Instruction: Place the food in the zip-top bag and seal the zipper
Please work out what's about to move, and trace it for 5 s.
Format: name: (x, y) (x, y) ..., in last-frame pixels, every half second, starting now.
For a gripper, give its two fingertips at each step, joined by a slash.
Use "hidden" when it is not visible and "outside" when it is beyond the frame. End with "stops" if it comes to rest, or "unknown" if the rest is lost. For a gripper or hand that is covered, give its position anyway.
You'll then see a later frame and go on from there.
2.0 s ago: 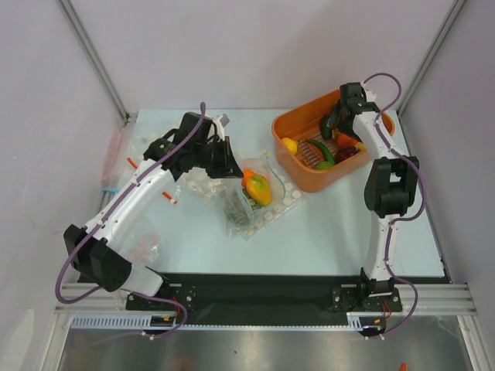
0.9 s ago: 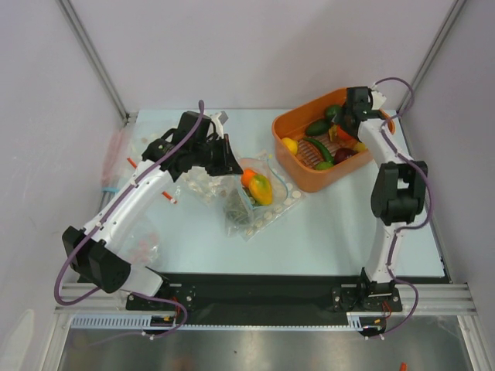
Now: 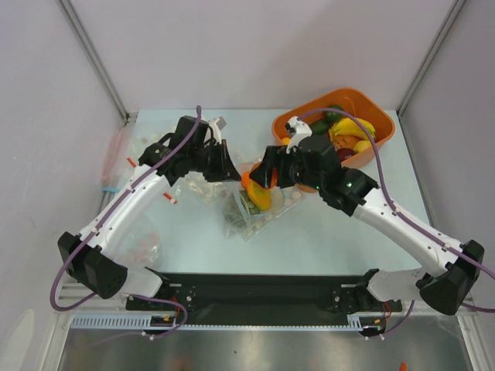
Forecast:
orange fruit: (265, 175) (258, 201) (256, 210) (257, 210) (265, 210) (273, 208) (272, 215) (267, 216) (268, 214) (268, 216) (266, 218)
clear bag with blue zipper: (253, 199) (252, 199) (251, 199) (252, 199) (259, 199) (268, 197) (270, 201) (266, 201) stops
yellow-green mango: (259, 194) hidden (261, 193) (261, 194) (266, 190) (271, 185) (271, 190) (268, 192) (268, 192) (266, 193) (264, 194)
orange fruit: (251, 181) (251, 181) (252, 182) (252, 182) (257, 182) (266, 182) hidden hidden hidden (270, 189) (268, 189)
gray-green netted melon: (238, 209) (237, 210) (237, 211) (237, 211) (249, 214) (262, 211) (267, 215) (262, 214) stops
robot's left gripper: (241, 179)/(241, 179) (241, 179)/(241, 179) (241, 180)/(241, 180) (241, 179)/(241, 179) (241, 179)/(241, 179) (259, 183)/(259, 183) (265, 190)/(265, 190) (260, 191)/(264, 191) (257, 188)/(261, 188) (257, 191)/(257, 191) (253, 196)/(253, 196)
robot's right gripper: (252, 174)/(272, 171) (241, 199)/(260, 195) (243, 194)/(265, 189) (274, 199)/(294, 196) (287, 200)/(287, 200) (281, 187)/(281, 187) (270, 190)/(270, 190) (265, 190)/(273, 191) (267, 182)/(279, 184) (283, 167)/(299, 170) (283, 169)/(298, 168)

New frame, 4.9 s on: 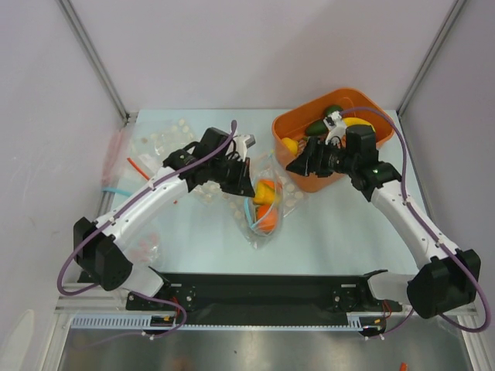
orange fruit: (266, 217) (265, 219) (264, 221) (264, 223) (263, 224) (262, 224) (262, 224) (260, 218) (254, 217) (254, 221) (254, 224)
clear bag with blue zipper: (264, 203) (262, 204) (261, 204) (261, 205) (260, 206) (259, 206) (261, 206) (265, 202) (266, 203) (269, 210) (271, 216)
yellow-green mango: (265, 194) (264, 195) (263, 197) (263, 199) (262, 200) (261, 199) (261, 199) (265, 194) (270, 198) (274, 205) (276, 212)
orange fruit: (268, 189) (267, 189) (268, 190) (269, 191) (268, 191) (269, 191) (272, 191) (281, 189) (294, 196) (299, 209) (302, 220)
gray-green netted melon: (260, 214) (259, 215) (258, 216) (257, 217) (256, 218) (256, 218) (257, 217) (264, 212) (278, 217) (279, 226) (280, 232)
robot's left gripper: (254, 195)/(254, 195) (252, 196)/(252, 196) (252, 198)/(252, 198) (253, 202)/(253, 202) (250, 206)/(250, 206) (250, 204)/(250, 204) (251, 200)/(251, 200) (251, 193)/(252, 194) (260, 155)/(271, 181) (279, 168)/(285, 196) (283, 191)/(283, 191)
robot's right gripper: (287, 167)/(301, 167) (283, 165)/(296, 159) (276, 167)/(285, 157) (271, 168)/(277, 156) (269, 167)/(270, 152) (270, 171)/(267, 157) (266, 175)/(265, 170) (272, 178)/(271, 178) (277, 180)/(277, 179) (283, 193)/(283, 192) (285, 198)/(285, 198)

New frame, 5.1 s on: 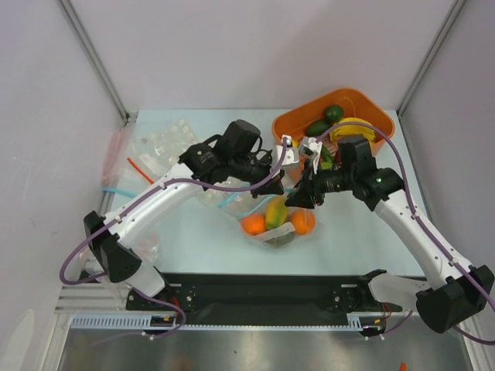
orange fruit: (254, 224) (252, 227) (251, 226) (251, 226) (251, 226) (252, 222) (272, 220) (284, 209) (289, 207) (293, 201) (296, 199)
clear bag with blue zipper: (271, 216) (270, 219) (269, 220) (269, 218) (269, 217) (270, 215) (288, 209) (302, 197) (308, 196) (312, 195) (316, 196)
yellow-green mango: (276, 213) (276, 216) (275, 216) (274, 216) (274, 217) (276, 214) (293, 207) (307, 195) (314, 194) (321, 192) (325, 193)
orange fruit: (302, 221) (302, 224) (301, 224) (300, 226) (300, 226) (302, 225) (320, 210) (327, 196) (329, 199) (332, 201) (333, 205)
gray-green netted melon: (279, 233) (277, 235) (276, 234) (276, 235) (275, 236) (277, 235) (298, 224) (307, 211) stops
robot's left gripper: (284, 192)/(284, 192) (281, 197)/(281, 197) (281, 193)/(282, 198) (286, 182)/(287, 194) (293, 188)/(293, 201) (295, 193)/(295, 193) (298, 189)/(298, 189) (282, 193)/(282, 193) (267, 198)/(267, 198) (270, 190)/(270, 190) (260, 154)/(278, 170)
robot's right gripper: (285, 203)/(287, 197) (288, 214)/(292, 204) (288, 201)/(288, 201) (287, 202)/(287, 202) (287, 202)/(287, 202) (289, 199)/(289, 199) (306, 185)/(306, 185) (325, 170)/(325, 170) (341, 171)/(341, 171) (347, 171)/(347, 171) (352, 148)/(378, 159)

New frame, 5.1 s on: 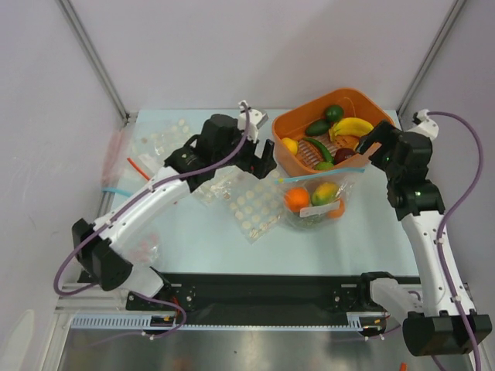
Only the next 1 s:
robot's left gripper: (253, 150)/(275, 164) (202, 185)/(227, 183) (192, 213)/(213, 209)
robot's right gripper: (363, 138)/(388, 153) (369, 169)/(390, 192) (370, 202)/(392, 223)

